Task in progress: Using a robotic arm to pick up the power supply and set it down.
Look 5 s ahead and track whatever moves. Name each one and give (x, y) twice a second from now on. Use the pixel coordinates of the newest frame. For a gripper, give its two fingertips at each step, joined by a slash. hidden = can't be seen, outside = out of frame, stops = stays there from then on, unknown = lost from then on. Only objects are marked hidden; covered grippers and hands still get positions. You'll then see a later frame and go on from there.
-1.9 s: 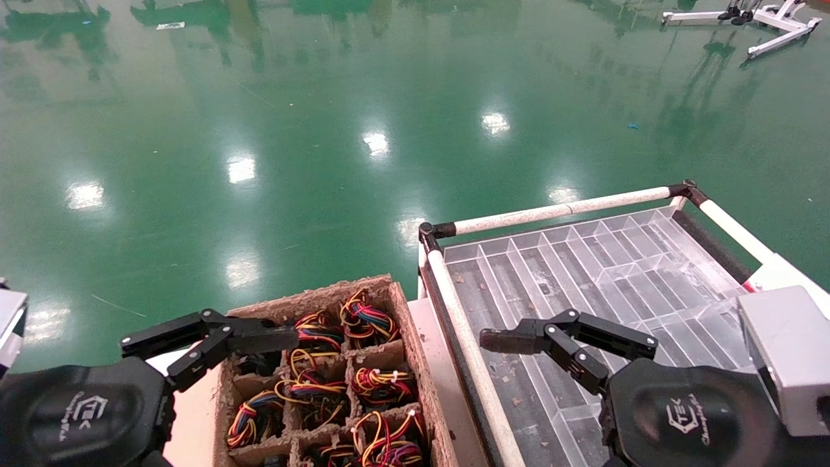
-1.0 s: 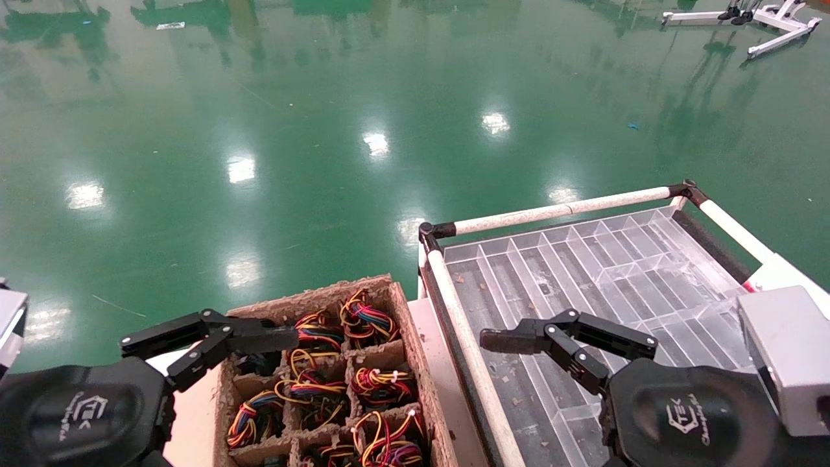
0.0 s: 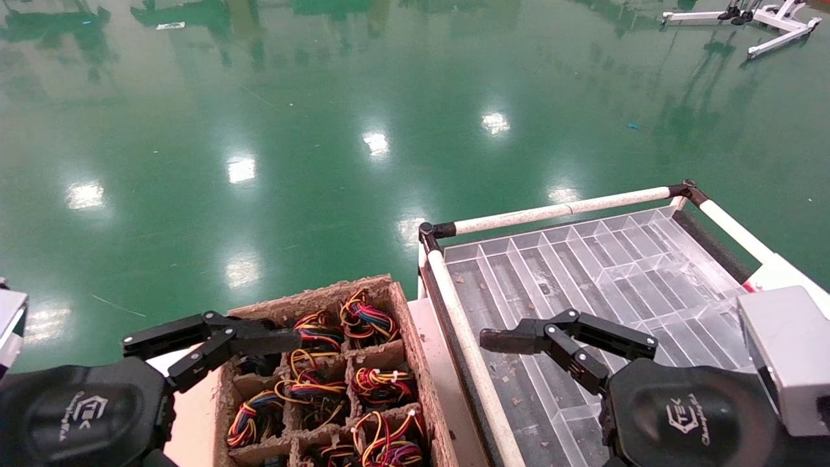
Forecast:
grey power supply with coloured cables: hidden hidden hidden hidden hidden hidden hidden hidden (440, 285) (495, 233) (491, 233)
robot's left gripper: outside/(297, 338) (305, 464)/(307, 349) (318, 428)/(318, 373) (322, 405)/(321, 393) (322, 403)/(322, 395) (321, 407)/(321, 391) (318, 431)/(317, 371) outside/(305, 347) outside/(297, 338) stops
robot's right gripper: outside/(490, 372) outside/(490, 375) outside/(470, 439) outside outside outside outside (424, 368)/(425, 358) (457, 182)/(459, 174) (503, 133)/(506, 128) (481, 143)/(483, 138)

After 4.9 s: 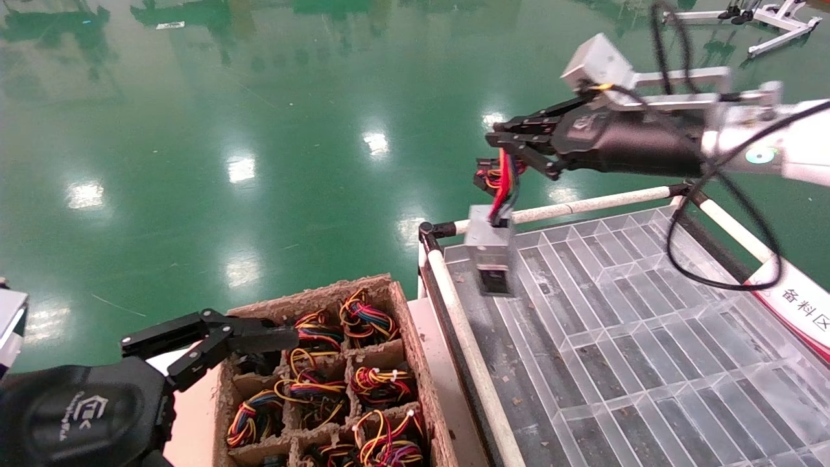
grey power supply with coloured cables: (493, 233) (481, 233) (470, 233) (476, 229) (467, 234) (461, 252) (469, 263) (474, 265) (476, 260) (478, 255) (482, 255)
robot's right gripper: (488, 141)/(491, 136) (458, 149)/(460, 144) (468, 146)/(471, 141) (474, 136)/(477, 131) (458, 150)/(460, 145) (452, 172)/(454, 168) (458, 185)/(460, 180) (474, 179)/(477, 175) (481, 171)/(484, 167) (485, 175)/(488, 170) (482, 179)/(490, 165)

